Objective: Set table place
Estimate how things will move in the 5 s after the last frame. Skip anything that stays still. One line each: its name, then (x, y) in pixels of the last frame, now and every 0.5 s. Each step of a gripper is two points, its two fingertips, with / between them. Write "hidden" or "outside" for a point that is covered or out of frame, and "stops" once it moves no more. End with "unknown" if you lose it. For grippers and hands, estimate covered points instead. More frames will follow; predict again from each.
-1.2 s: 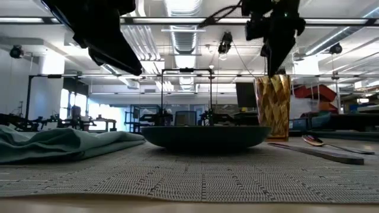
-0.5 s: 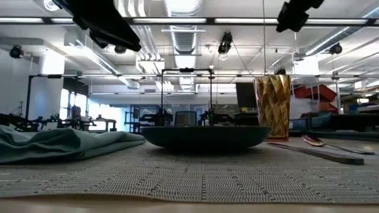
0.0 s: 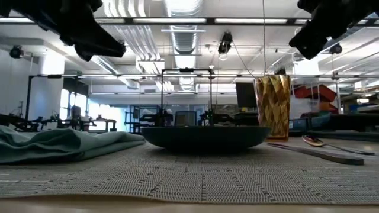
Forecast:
left gripper: (121, 57)/(125, 49) (115, 55)/(118, 48) (107, 60)/(108, 53) (104, 58)/(106, 54) (98, 57)/(100, 54) (93, 59)/(95, 56) (93, 59)/(95, 55) (93, 58)/(95, 55) (93, 57)/(95, 54) (94, 58)/(96, 55) (95, 60)/(97, 56)
right gripper: (289, 43)/(291, 47) (291, 41)/(293, 44) (303, 30)/(305, 34) (304, 42)/(305, 47) (300, 37)/(302, 40) (299, 35)/(300, 38) (299, 40)/(300, 43) (299, 45)/(301, 48) (300, 49)/(301, 53) stops

